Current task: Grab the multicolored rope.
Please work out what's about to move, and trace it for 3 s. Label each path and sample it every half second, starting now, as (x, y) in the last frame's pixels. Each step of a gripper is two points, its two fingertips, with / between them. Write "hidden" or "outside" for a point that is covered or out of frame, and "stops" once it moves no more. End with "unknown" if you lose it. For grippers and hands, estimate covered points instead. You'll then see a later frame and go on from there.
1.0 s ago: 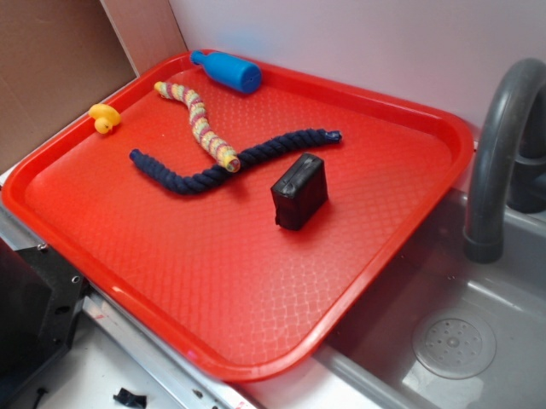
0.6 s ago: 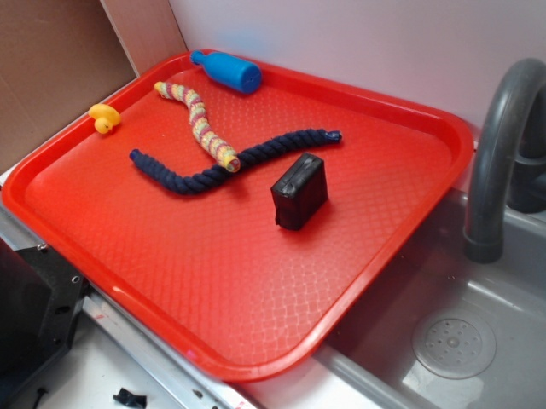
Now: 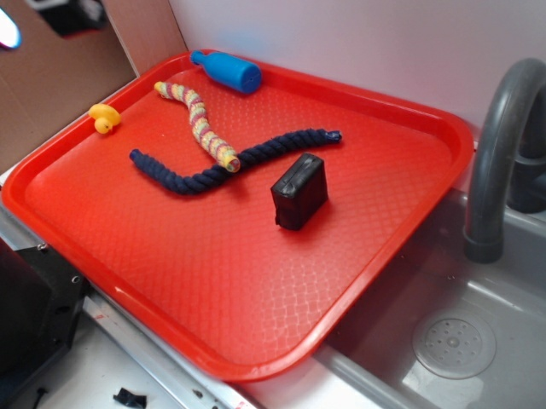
multicolored rope: (199, 121) (199, 121) (199, 121) (199, 122) (168, 96) (130, 64) (108, 44)
robot's right gripper: (16, 36)/(85, 21) (103, 77)/(164, 44) (167, 130)/(220, 104) (194, 138)/(233, 119) (200, 135)/(222, 126) (173, 66)/(198, 63) outside

